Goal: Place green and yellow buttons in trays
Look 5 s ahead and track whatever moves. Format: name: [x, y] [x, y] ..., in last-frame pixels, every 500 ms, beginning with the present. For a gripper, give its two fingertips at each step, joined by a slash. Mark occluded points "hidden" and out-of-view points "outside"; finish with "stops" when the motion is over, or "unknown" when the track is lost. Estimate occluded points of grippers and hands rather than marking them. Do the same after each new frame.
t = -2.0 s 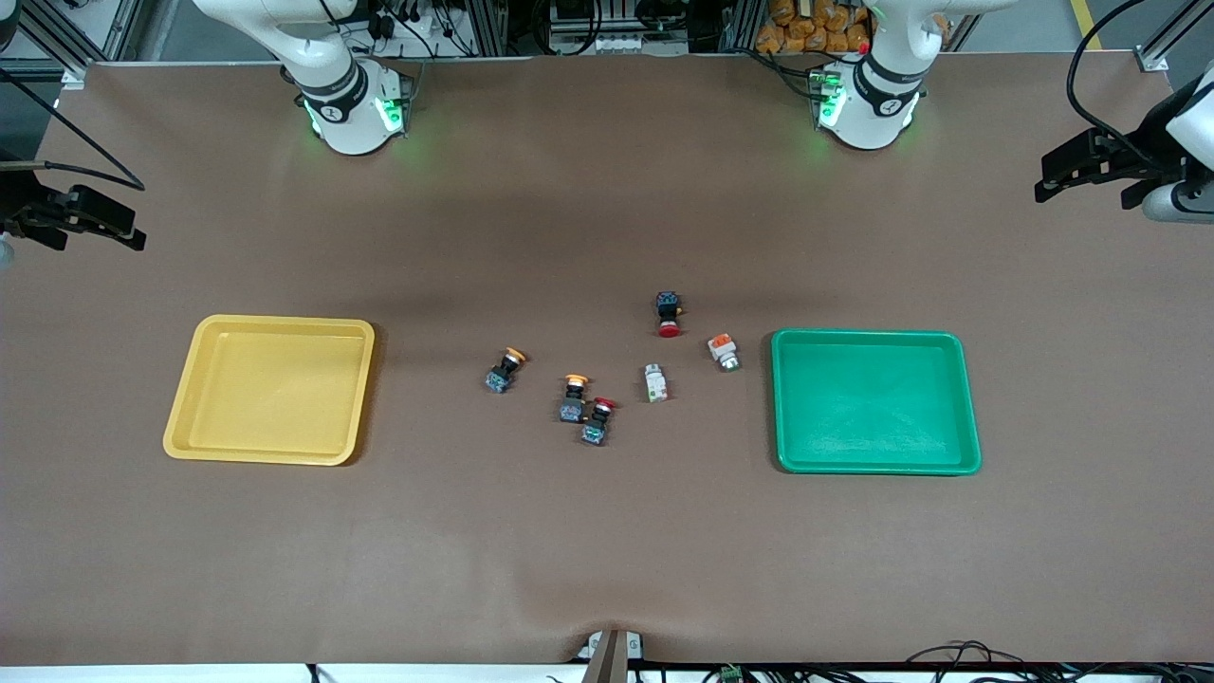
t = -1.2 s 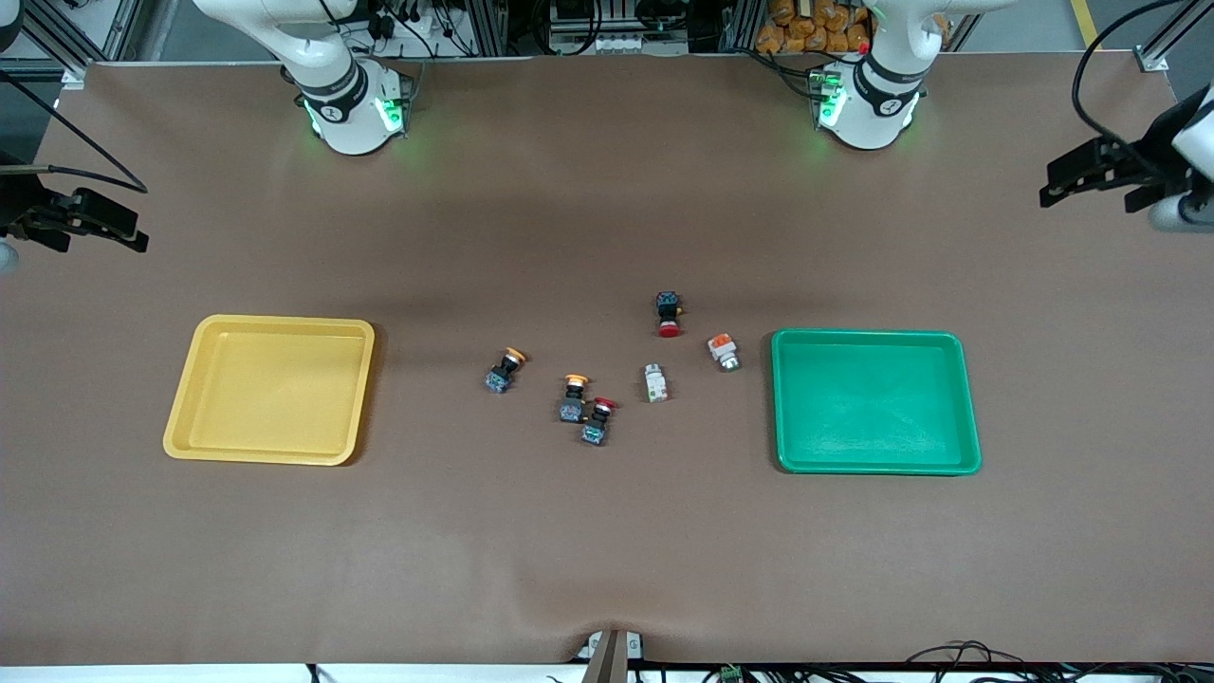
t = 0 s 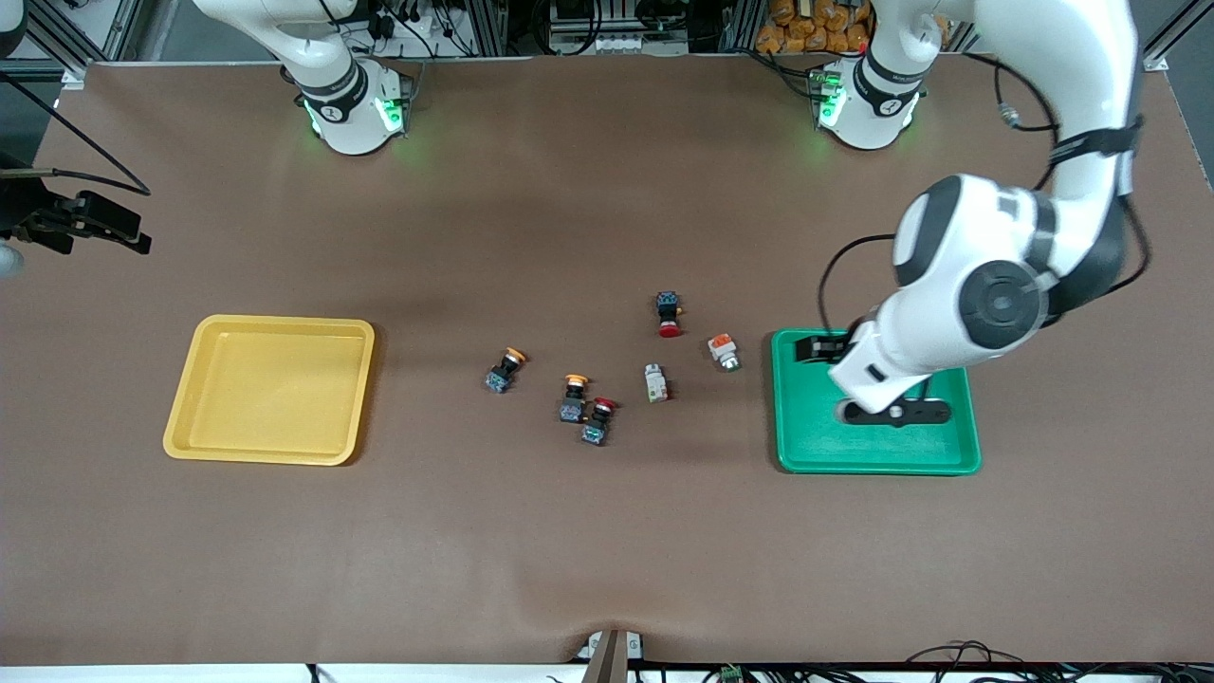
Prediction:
white button with green cap: [654, 383] [654, 383] [654, 383] hidden hidden hidden hidden [786, 379] [804, 378] stops
robot's left gripper: [808, 359]/[870, 358] [720, 376]/[777, 373] [662, 391]/[714, 386] [631, 392]/[679, 388] [645, 396]/[667, 394] [648, 396]/[665, 394] [678, 405]/[696, 404] [781, 402]/[800, 401] [797, 396]/[815, 396] [792, 397]/[817, 396] [781, 397]/[832, 395]
robot's right gripper: [75, 248]/[147, 247] [76, 248]/[148, 247] [80, 249]/[152, 248] [116, 279]/[184, 277] [220, 337]/[281, 330] [310, 373]/[368, 373] [368, 388]/[418, 398] [463, 393]/[513, 396] [521, 392]/[570, 389] [542, 386]/[590, 384] [546, 383]/[594, 382]

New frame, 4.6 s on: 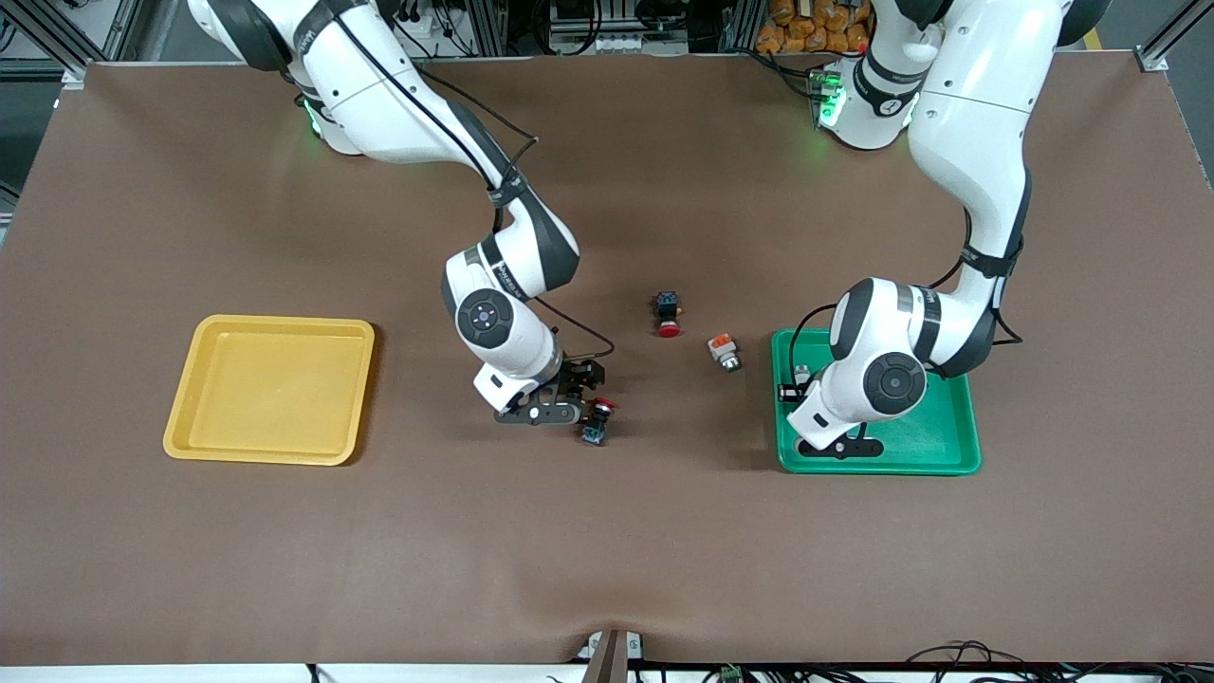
yellow-capped black button: [573, 397] [571, 397] [569, 398] [566, 399] [440, 427] [328, 410] [237, 385] [239, 374] [241, 364] stops
robot's left gripper: [791, 397]/[819, 397] [779, 397]/[830, 394] [733, 378]/[782, 367] [708, 355]/[756, 343] [704, 351]/[751, 339] [708, 352]/[747, 341] [717, 352]/[737, 346] [753, 359]/[775, 354] [840, 378]/[863, 377] [828, 384]/[850, 383] [822, 386]/[860, 385]
robot's right gripper: [543, 385]/[591, 383] [546, 384]/[594, 382] [556, 388]/[588, 387] [548, 404]/[566, 404] [439, 412]/[458, 416] [329, 393]/[347, 395] [235, 371]/[252, 371] [200, 369]/[222, 367] [256, 393]/[305, 389] [391, 375]/[440, 388] [459, 381]/[500, 407]

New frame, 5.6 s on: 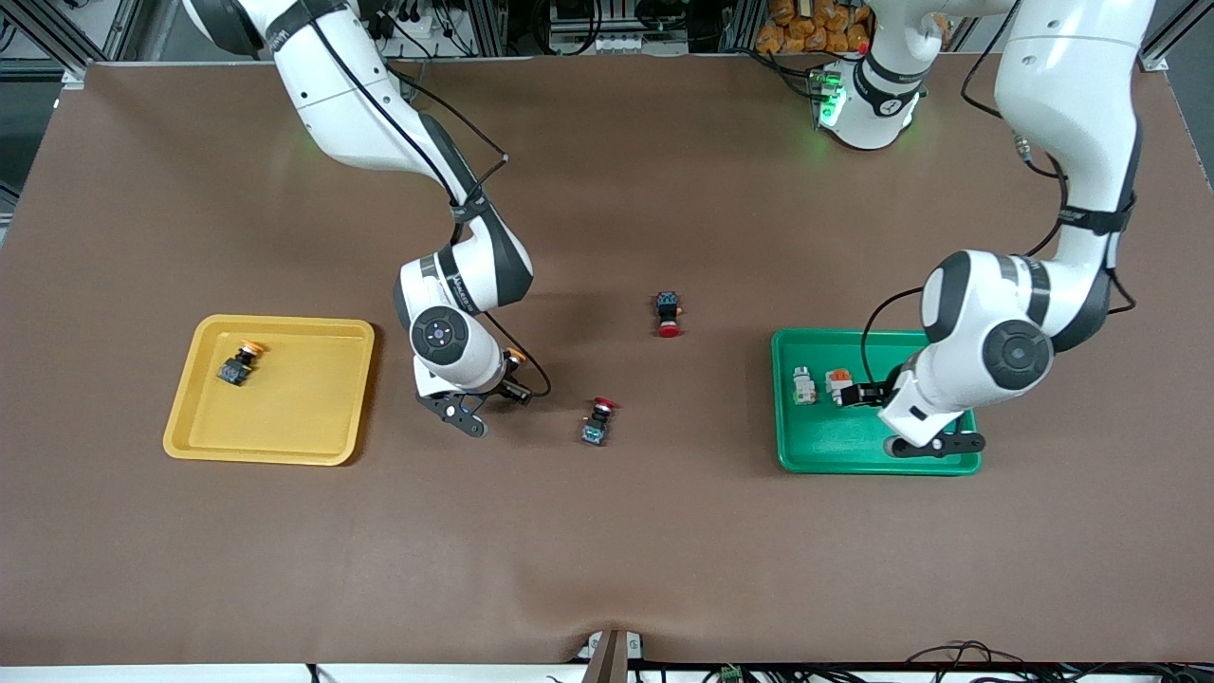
yellow-capped black button: [505, 370] [504, 370] [403, 381] [301, 388] [288, 395] stops
robot's left gripper: [853, 403]/[906, 399] [884, 413]/[941, 412] [879, 402]/[936, 405] [893, 399]/[953, 398] [921, 370]/[986, 363] [948, 336]/[1018, 329] [977, 286]/[1051, 276] [1007, 267]/[1082, 257] [1018, 266]/[1095, 257] [1055, 239]/[1136, 233] [1092, 239]/[1171, 229]
robot's right gripper: [487, 376]/[519, 395] [495, 373]/[512, 383] [384, 391]/[404, 399] [282, 398]/[305, 401] [244, 411]/[295, 409] [176, 372]/[236, 364] [103, 317]/[171, 308] [79, 255]/[151, 250] [41, 239]/[119, 235] stops

